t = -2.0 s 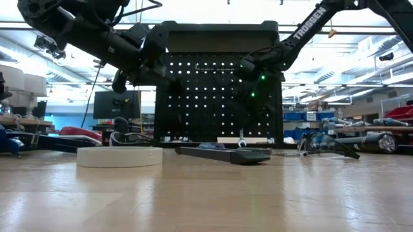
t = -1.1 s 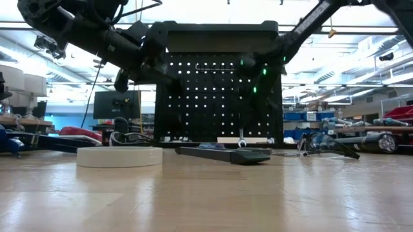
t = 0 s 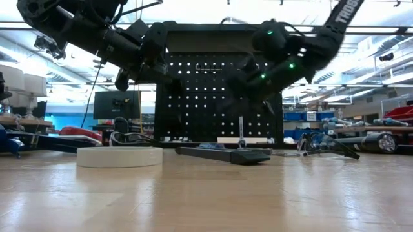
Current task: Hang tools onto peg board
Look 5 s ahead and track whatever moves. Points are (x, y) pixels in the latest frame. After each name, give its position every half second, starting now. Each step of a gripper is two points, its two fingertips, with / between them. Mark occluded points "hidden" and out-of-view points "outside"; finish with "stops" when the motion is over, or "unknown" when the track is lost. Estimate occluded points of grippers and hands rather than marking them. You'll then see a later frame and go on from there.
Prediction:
robot's left gripper: (172, 80)/(177, 76) (159, 29)/(163, 25) outside outside outside outside outside outside outside stops
robot's right gripper: (218, 107)/(226, 113) (197, 65)/(203, 71) (156, 43)/(160, 46) (115, 60)/(116, 61) (101, 90)/(102, 91) (127, 113)/(129, 114) (145, 115)/(150, 116) (154, 80)/(156, 81) (214, 103)/(215, 103) (239, 111)/(242, 112) (239, 112)/(248, 114)

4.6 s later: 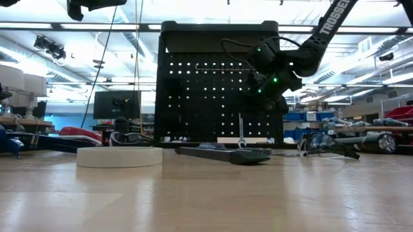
robot's left gripper: (126, 1)/outside (126, 3)/(127, 1) (126, 12)/(127, 11) (133, 20)/(134, 18) (140, 32)/(142, 30) (141, 36)/(143, 35) (145, 40)/(146, 38) (144, 37)/(146, 36) (144, 32)/(145, 30) stops
robot's right gripper: (242, 113)/(246, 114) (238, 112)/(248, 115) (243, 124)/(254, 128) (244, 124)/(254, 128) (238, 132)/(248, 134) (238, 131)/(247, 133) (233, 138)/(241, 139) (228, 138)/(233, 139) (228, 132)/(237, 135) (238, 128)/(246, 131) (240, 127)/(249, 130)

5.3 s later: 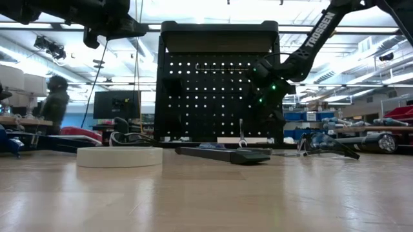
silver combination wrench: (242, 128) (242, 128) (243, 128) (242, 127) (242, 126) (241, 123) (241, 122) (240, 120) (239, 119) (231, 108) (239, 107)
robot's right gripper: (242, 128)/(251, 130) (238, 134)/(247, 136) (242, 135)/(250, 136) (240, 138)/(246, 139) (242, 138)/(243, 138) (237, 134)/(239, 135) (236, 133)/(237, 134) (233, 130)/(234, 130) (231, 128)/(232, 128) (225, 116)/(225, 117) (227, 124)/(228, 124)

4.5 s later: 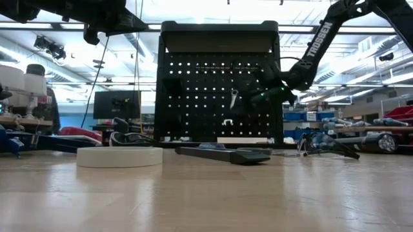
silver combination wrench: (231, 108) (239, 107) (248, 106) (254, 103) (270, 129) (281, 148) (284, 153) stops
robot's left gripper: (144, 27)/(146, 26) (144, 26)/(146, 25) (144, 26)/(146, 25) (151, 34)/(152, 33) (156, 34)/(157, 32) (156, 39)/(157, 37) (170, 8)/(171, 3) outside outside outside outside
robot's right gripper: (225, 116)/(225, 117) (227, 124)/(228, 124) (236, 116)/(236, 117) (245, 111)/(245, 112) (261, 119)/(262, 120) (274, 124)/(279, 131) (247, 4)/(249, 15) outside outside outside outside

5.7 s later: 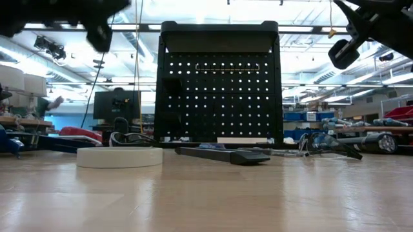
robot's left gripper: outside (104, 96)/(102, 94) (88, 125)/(86, 124) (94, 90)/(92, 88) (103, 56)/(101, 54) (114, 65)/(113, 63) (115, 69)/(115, 67) (116, 64)/(116, 63) stops
robot's right gripper: outside outside (348, 5)/(344, 11) (344, 33)/(341, 37) (327, 46)/(325, 50) (316, 61)/(316, 64) stops

